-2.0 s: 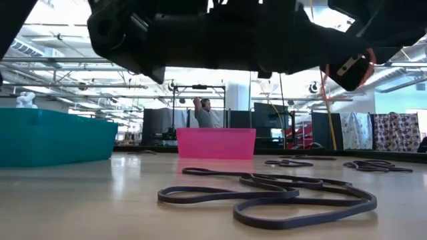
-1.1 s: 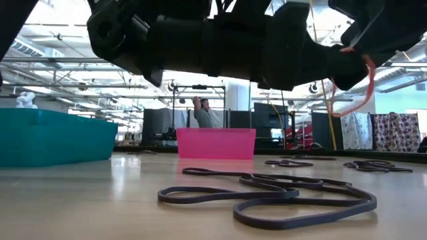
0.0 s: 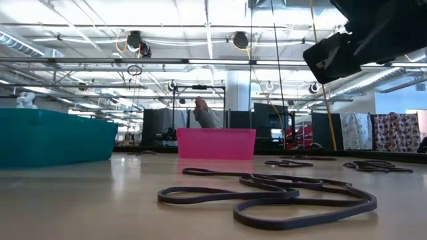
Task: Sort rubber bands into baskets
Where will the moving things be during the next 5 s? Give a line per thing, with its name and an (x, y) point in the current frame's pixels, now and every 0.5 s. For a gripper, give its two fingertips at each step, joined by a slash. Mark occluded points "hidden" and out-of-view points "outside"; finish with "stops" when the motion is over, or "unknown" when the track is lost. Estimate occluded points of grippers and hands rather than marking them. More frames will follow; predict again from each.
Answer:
dark rubber band: (252, 177) (252, 177) (252, 177) (252, 177) (252, 177) (250, 177) (248, 177) (248, 177) (249, 156) (233, 115) (220, 103)
robot's left gripper: outside outside outside (190, 43)/(191, 37) (263, 153)/(264, 160) (248, 174)/(245, 180) (237, 145)/(234, 147) (228, 175)/(224, 178) (244, 156)/(244, 156) (251, 56)/(251, 56) (229, 83)/(229, 83)
robot's right gripper: (354, 63)/(329, 74) (364, 78)/(338, 88) (364, 78)/(338, 88) (362, 75)/(339, 88) (358, 77)/(338, 90) (366, 86)/(345, 98) (374, 127)/(357, 135) (364, 117)/(347, 126) (364, 116)/(347, 126) (365, 119)/(347, 127) (368, 124)/(350, 131)

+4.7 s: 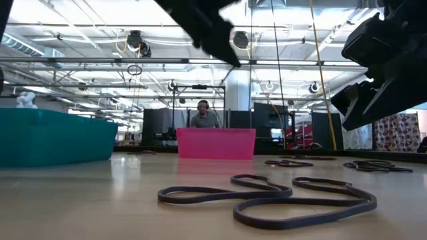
dark rubber band: (222, 97) (220, 106) (218, 115) (223, 124) (223, 132) hidden hidden hidden hidden hidden hidden
dark rubber band: (378, 167) (378, 167) (378, 167) (378, 167) (378, 167) (378, 167) (378, 167) (378, 167) (378, 167) (373, 163) (332, 137)
robot's left gripper: (242, 63)/(242, 63) (225, 87)/(225, 87) (218, 93)/(218, 93) (221, 102)/(222, 102) (223, 107)/(228, 109) (272, 82)/(279, 77) (353, 117)/(370, 112) (349, 152)/(370, 153) (344, 162)/(363, 163) (363, 174)/(373, 175) (340, 141)/(341, 141)
robot's right gripper: (366, 120)/(347, 128) (370, 127)/(351, 134) (345, 127)/(331, 129) (341, 128)/(329, 124) (357, 125)/(346, 123) (371, 124)/(358, 124) (372, 126)/(359, 125) (372, 126)/(359, 125) (369, 122)/(356, 121) (366, 118)/(354, 118) (370, 119)/(357, 120)

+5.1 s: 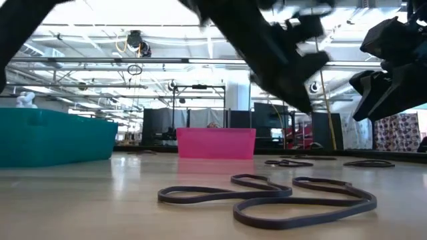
dark rubber band: (322, 131) (220, 91) (206, 116) hidden hidden hidden hidden hidden hidden hidden hidden
dark rubber band: (314, 158) (314, 158) (314, 158) (314, 158) (314, 158) (314, 158) (314, 158) (314, 158) (314, 158) (313, 157) (297, 138)
robot's left gripper: (319, 116)/(319, 116) (232, 62)/(232, 62) (209, 102)/(209, 102) (211, 112)/(211, 112) (208, 113)/(210, 115) (262, 105)/(266, 106) (308, 125)/(314, 126) (327, 155)/(332, 157) (322, 163)/(326, 164) (323, 158)/(324, 158) (297, 118)/(297, 118)
robot's right gripper: (370, 119)/(356, 119) (359, 102)/(345, 103) (358, 101)/(344, 102) (358, 102)/(344, 102) (358, 102)/(344, 102) (345, 101)/(335, 100) (340, 90)/(333, 91) (345, 83)/(338, 85) (345, 84)/(338, 85) (348, 84)/(340, 86) (349, 85)/(342, 88)

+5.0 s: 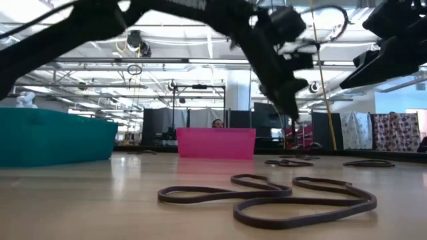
dark rubber band: (300, 139) (257, 125) (217, 112) (221, 121) (205, 125) hidden hidden hidden hidden hidden hidden
dark rubber band: (142, 153) (142, 153) (142, 153) (142, 153) (142, 153) (142, 153) (142, 153) (142, 153) (142, 153) (142, 152) (153, 141)
pink plastic basket: (216, 143) (213, 143) (207, 143) (202, 143) stops
robot's left gripper: (301, 121)/(301, 121) (245, 95)/(245, 95) (213, 94)/(213, 94) (224, 104)/(224, 104) (209, 109)/(209, 109) (195, 112)/(195, 115) (174, 97)/(175, 99) (147, 137)/(150, 139) (143, 151)/(145, 153) (141, 158)/(142, 159) (158, 133)/(158, 133)
robot's right gripper: (349, 85)/(342, 88) (340, 83)/(335, 85) (340, 87)/(334, 88) (337, 91)/(332, 91) (336, 92)/(331, 92) (319, 82)/(316, 83) (305, 95)/(302, 98) (297, 106)/(292, 109) (295, 109)/(291, 111) (295, 109)/(290, 110) (299, 113)/(294, 116)

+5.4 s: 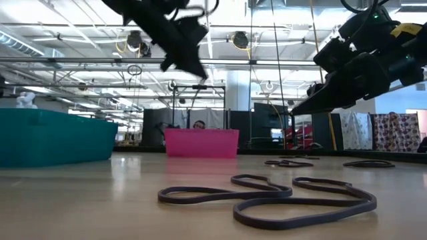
dark rubber band: (196, 105) (203, 117) (209, 128) hidden hidden hidden hidden hidden hidden hidden hidden
dark rubber band: (225, 189) (225, 189) (225, 189) (225, 189) (225, 189) (225, 189) (223, 188) (219, 183) (215, 179) (211, 148) (208, 118)
dark rubber band: (305, 203) (305, 203) (305, 203) (305, 203) (305, 203) (305, 203) (303, 202) (298, 201) (294, 199) stops
robot's left gripper: (205, 82)/(205, 82) (212, 94)/(212, 94) (215, 110)/(217, 109) (209, 105)/(214, 104) (244, 61)/(245, 49) (312, 106)/(322, 91) (276, 137)/(289, 123) (239, 201)/(245, 205) (224, 178)/(224, 178) (265, 65)/(265, 65) (223, 92)/(223, 92)
robot's right gripper: (299, 110)/(293, 113) (299, 111)/(294, 114) (299, 111)/(294, 114) (295, 109)/(291, 112) (311, 88)/(300, 93) (355, 78)/(355, 78) (388, 68)/(388, 68) (394, 71)/(394, 71) (393, 69)/(393, 69) (393, 74)/(393, 74) (330, 87)/(330, 87)

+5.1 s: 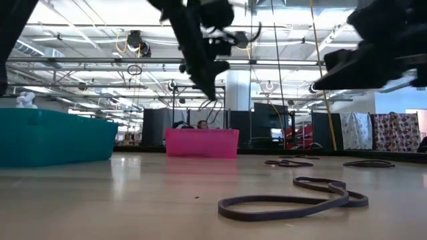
dark rubber band: (207, 112) (197, 125) (198, 125) hidden hidden hidden hidden hidden hidden hidden hidden
dark rubber band: (289, 163) (289, 163) (289, 163) (289, 163) (289, 163) (289, 163) (289, 163) (283, 161) (250, 149) (217, 137) (197, 129)
robot's left gripper: (216, 99)/(216, 99) (202, 117)/(202, 117) (203, 117)/(203, 117) (205, 114)/(207, 116) (272, 104)/(272, 102) (312, 139)/(318, 141) (284, 161)/(291, 164) (283, 166)/(284, 166) (253, 107)/(253, 107) (212, 106)/(212, 106) (198, 127)/(198, 128)
robot's right gripper: (317, 87)/(317, 87) (293, 100)/(293, 100) (293, 105)/(293, 105) (294, 105)/(294, 105) (306, 122)/(306, 122) (343, 125)/(343, 125) (338, 120)/(338, 120) (335, 118)/(335, 118) (322, 110)/(322, 110) (318, 117)/(318, 117) (318, 117)/(318, 117)

